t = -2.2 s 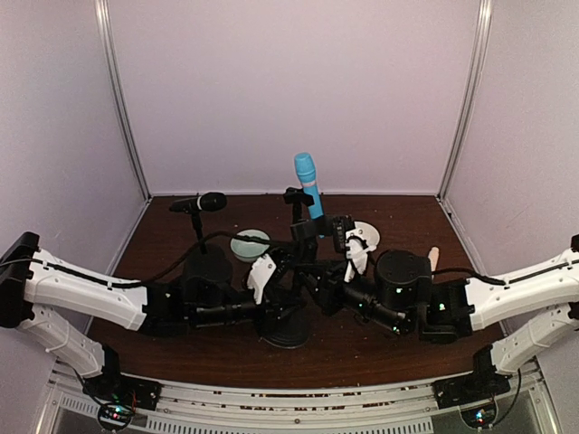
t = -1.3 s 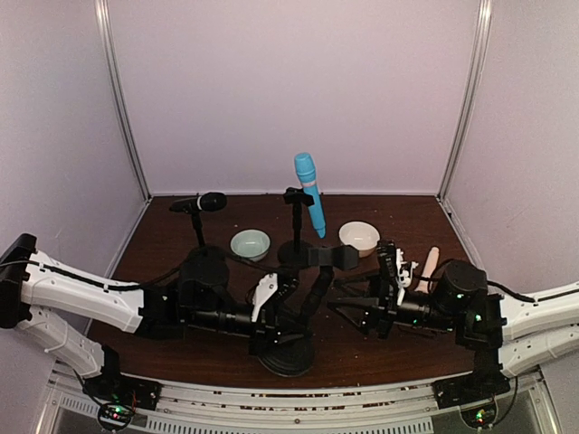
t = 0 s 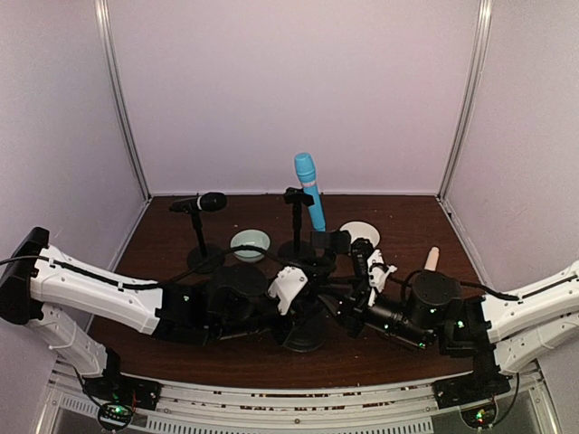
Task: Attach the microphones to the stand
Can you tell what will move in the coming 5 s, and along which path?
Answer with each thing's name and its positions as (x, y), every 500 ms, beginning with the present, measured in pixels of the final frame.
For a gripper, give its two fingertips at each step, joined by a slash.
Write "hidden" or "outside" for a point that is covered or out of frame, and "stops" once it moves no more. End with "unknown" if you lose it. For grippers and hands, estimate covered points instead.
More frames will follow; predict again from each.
black microphone stand: (314, 300) (313, 307) (305, 318) (289, 312) (289, 316) stops
pale pink microphone: (425, 279) (425, 279) (425, 279) (425, 279) (425, 279) (425, 279) (425, 279) (425, 279) (424, 279) (422, 277) (419, 255)
robot's left gripper: (316, 301)/(319, 306) (307, 297)/(320, 317) (273, 304)/(284, 325) (270, 308)/(281, 327) (266, 309)/(276, 330) (246, 261)/(266, 289) (222, 269)/(241, 293) (209, 281)/(225, 304) (208, 285)/(224, 308) (201, 282)/(215, 304) (212, 295)/(224, 319)
robot's right gripper: (314, 289)/(320, 283) (313, 299)/(318, 291) (307, 312)/(309, 303) (287, 301)/(288, 293) (303, 309)/(307, 290) (373, 267)/(395, 263) (414, 284)/(442, 289) (411, 290)/(434, 295) (409, 288)/(431, 294) (412, 287)/(427, 292) (412, 272)/(426, 277)

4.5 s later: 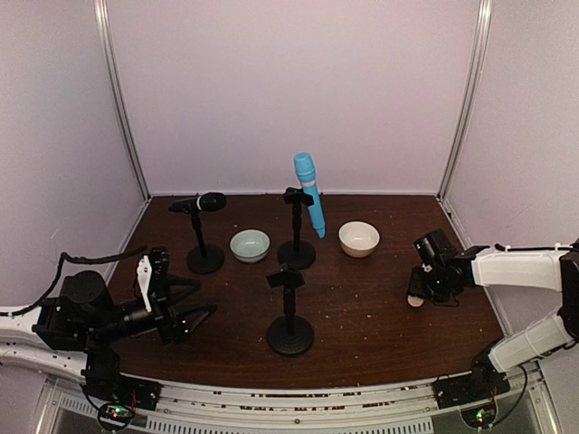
pale pink microphone: (422, 277) (419, 255) (410, 262) (402, 285) (401, 291) (398, 288) (393, 265) (320, 171) (304, 184) (308, 186) (309, 187)
robot's left gripper: (201, 282)/(215, 304) (212, 295)/(224, 319) (275, 281)/(282, 318) (362, 273)/(356, 308) (396, 270)/(386, 298) (402, 277)/(395, 293) (392, 244)/(392, 265) (325, 177)/(330, 192) (319, 180)/(320, 189) (324, 184)/(324, 192) (324, 182)/(324, 190)
robot's right gripper: (412, 287)/(427, 292) (412, 272)/(426, 277) (418, 285)/(423, 288) (421, 307)/(421, 311) (423, 309)/(421, 314) (418, 303)/(415, 310) (452, 234)/(444, 231) (405, 231)/(413, 217) (360, 238)/(364, 217) (332, 255)/(333, 231) (319, 253)/(321, 238)

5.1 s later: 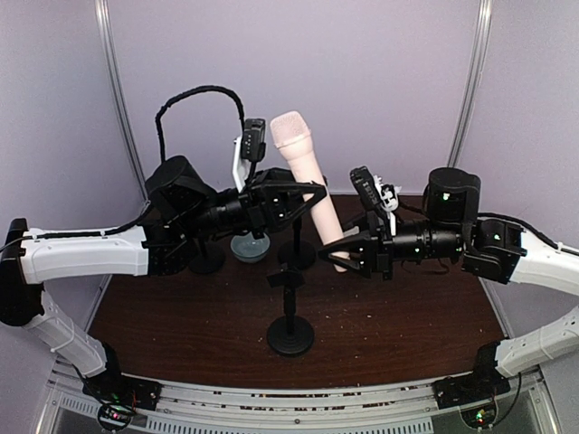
pale pink microphone: (309, 187) (308, 195) (347, 219) (351, 238) (351, 243) (348, 245) (343, 248) (338, 254) (336, 256) stops
robot's left gripper: (324, 182)/(324, 190) (314, 184)/(321, 200) (267, 229)/(278, 258) (268, 272)/(274, 294) (275, 283)/(276, 293) (269, 287)/(270, 296) (257, 283)/(260, 309) (270, 268)/(268, 300) (288, 263)/(283, 291) (284, 274)/(280, 300) (279, 280)/(276, 298)
robot's right gripper: (319, 252)/(321, 240) (321, 256)/(324, 246) (357, 279)/(359, 268) (364, 295)/(367, 284) (364, 298)/(367, 287) (362, 296)/(364, 286) (357, 299)/(360, 289) (354, 305)/(357, 294) stops

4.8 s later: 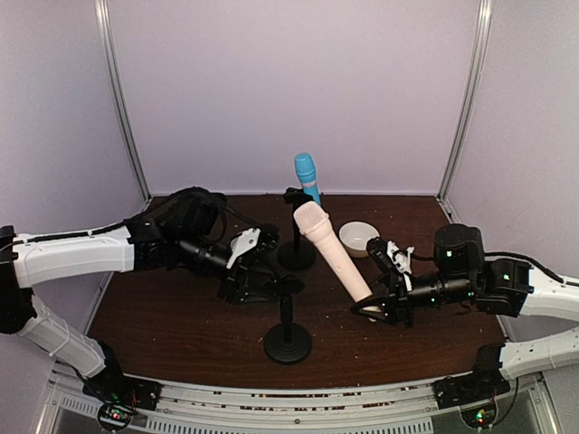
black microphone stand: (287, 325) (288, 325) (290, 325) (289, 326) (289, 326) (291, 325) (292, 325) (294, 325) (292, 324) (302, 314) (338, 275)
pale pink microphone: (336, 257) (331, 258) (325, 273) (325, 271) (321, 268) (319, 267) (310, 270) (302, 271) (301, 269) (311, 260) (351, 224)
robot's left gripper: (281, 276)/(277, 299) (280, 281)/(277, 298) (285, 281)/(282, 296) (287, 273)/(283, 300) (283, 280)/(279, 307) (281, 289)/(279, 302) (282, 289)/(280, 301) (286, 287)/(285, 297) (285, 274)/(285, 294) (265, 250)/(275, 282) (240, 238)/(261, 266)
robot's right gripper: (352, 307)/(355, 297) (349, 308)/(351, 297) (343, 320)/(344, 310) (344, 319)/(346, 308) (340, 316)/(342, 306) (339, 315)/(340, 305) (329, 320)/(330, 310) (312, 323)/(315, 314) (309, 318)/(313, 309) (321, 309)/(325, 300) (352, 268)/(361, 262)

